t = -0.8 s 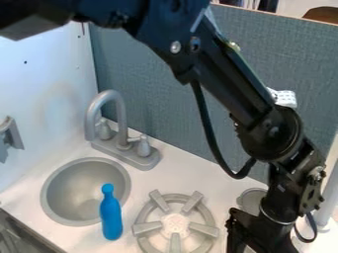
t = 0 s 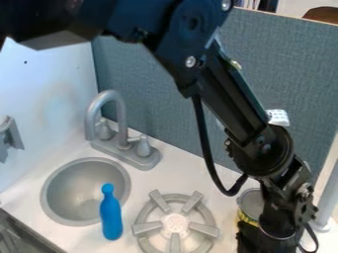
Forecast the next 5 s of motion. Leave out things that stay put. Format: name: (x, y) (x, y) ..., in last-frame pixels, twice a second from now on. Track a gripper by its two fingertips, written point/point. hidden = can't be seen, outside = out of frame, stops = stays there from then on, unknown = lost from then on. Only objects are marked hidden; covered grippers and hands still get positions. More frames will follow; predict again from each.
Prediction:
white toy sushi with black band: hidden hidden hidden hidden hidden hidden (247, 249) (212, 210) (182, 191) (154, 179) (130, 175)
black robot gripper: outside outside outside outside outside outside (238, 241)/(261, 251) (203, 202)/(225, 216) (172, 185)/(195, 198) (143, 174)/(166, 185) (119, 172)/(142, 182)

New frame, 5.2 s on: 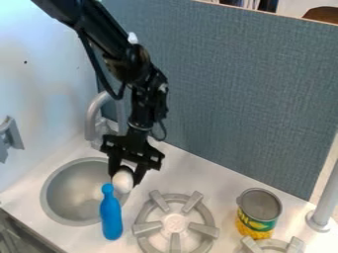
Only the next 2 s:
white toy sushi with black band: (123, 179) (128, 190) (133, 199) (131, 199) (129, 203)
black robot gripper: (112, 176)/(134, 186) (118, 187)/(140, 196) (123, 194)/(145, 203) (119, 195)/(143, 206) (124, 187)/(154, 194)

